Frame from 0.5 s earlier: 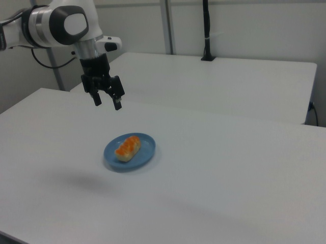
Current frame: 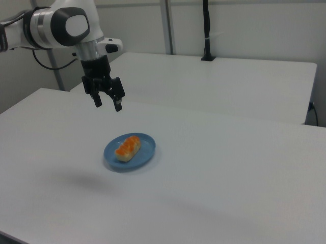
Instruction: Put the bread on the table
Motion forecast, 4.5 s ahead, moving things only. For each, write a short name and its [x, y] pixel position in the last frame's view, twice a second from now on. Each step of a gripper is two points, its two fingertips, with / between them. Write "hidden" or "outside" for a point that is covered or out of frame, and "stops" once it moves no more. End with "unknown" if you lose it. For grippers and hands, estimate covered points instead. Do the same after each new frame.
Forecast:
orange-topped bread roll: [128, 148] [128, 148] [128, 148] [128, 148] [111, 147] [89, 145] [71, 146] [63, 156] [56, 165] [50, 173]
gripper: [119, 110]/[100, 107] [122, 110]/[104, 107] [140, 128]/[123, 124] [139, 144]/[122, 139] [133, 150]/[120, 146] [122, 136]/[117, 135] [70, 151]/[63, 150] [57, 172]/[49, 171] [64, 157]/[47, 153] [93, 114]/[77, 109]

